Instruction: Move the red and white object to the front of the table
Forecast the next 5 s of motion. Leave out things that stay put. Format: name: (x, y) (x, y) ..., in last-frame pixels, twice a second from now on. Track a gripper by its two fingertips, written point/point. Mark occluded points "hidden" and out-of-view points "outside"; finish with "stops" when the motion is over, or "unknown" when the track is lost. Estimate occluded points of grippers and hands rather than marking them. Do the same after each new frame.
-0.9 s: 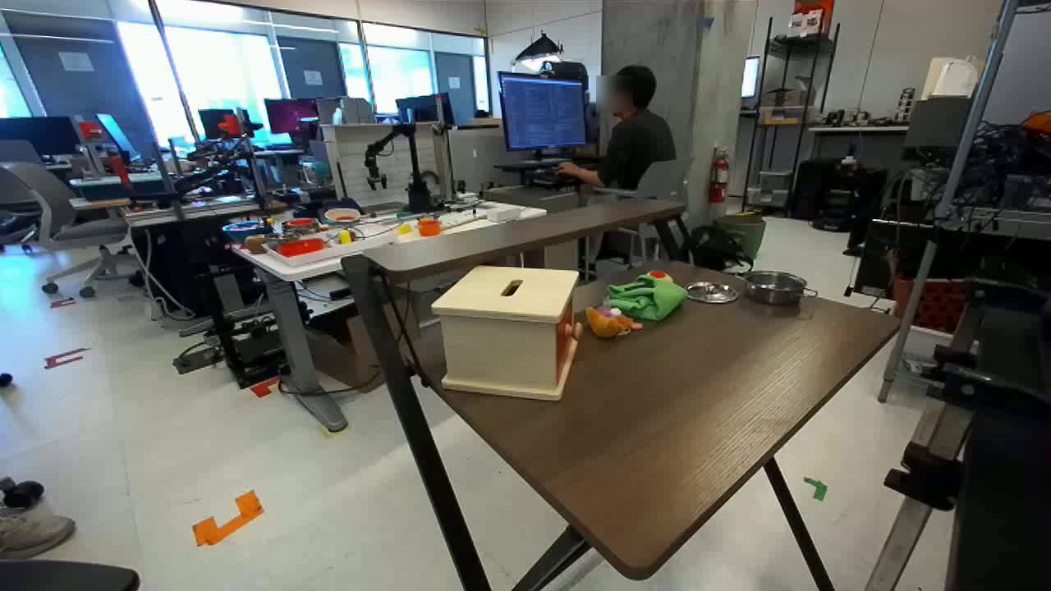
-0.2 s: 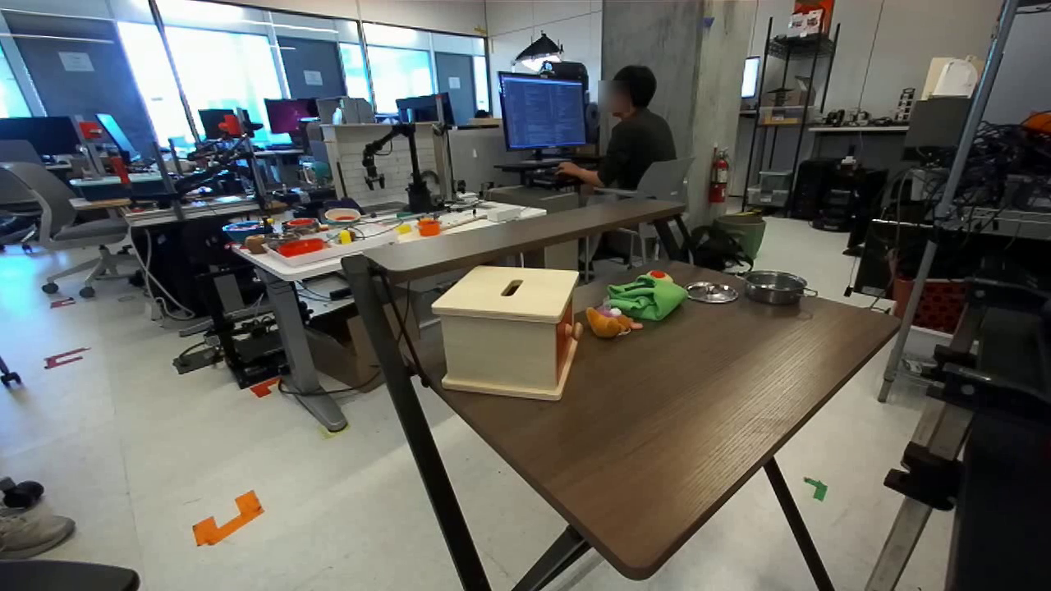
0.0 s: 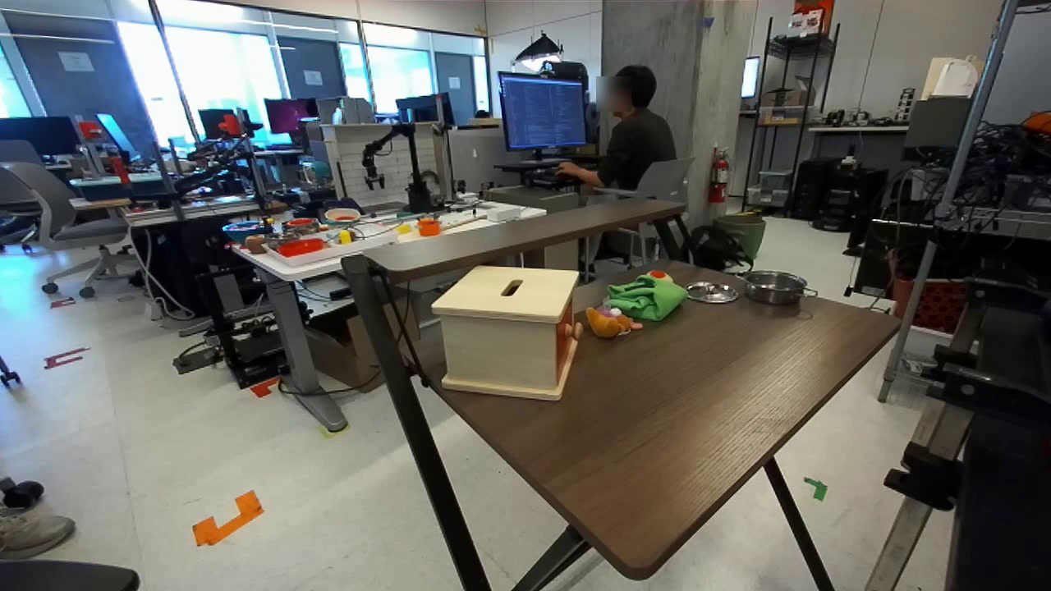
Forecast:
gripper: outside outside outside (882, 13)/outside (820, 147)/(763, 141) (783, 228)/(727, 226) (746, 247)/(695, 243) (717, 261)/(668, 255) (696, 272)/(652, 267) (678, 281)/(660, 279) (665, 265)/(662, 265)

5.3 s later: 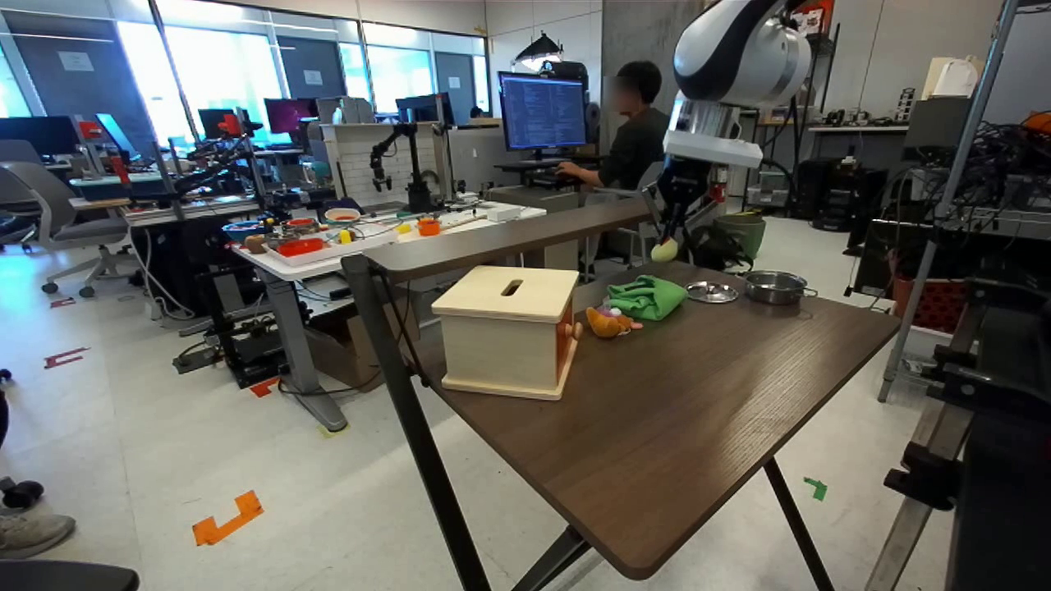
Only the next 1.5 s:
red and white plush toy: (665, 250) (724, 289) (757, 318) (783, 343)
gripper: (667, 246)/(665, 246) (715, 276)/(712, 276) (787, 344)/(783, 346) (798, 326)/(767, 336)

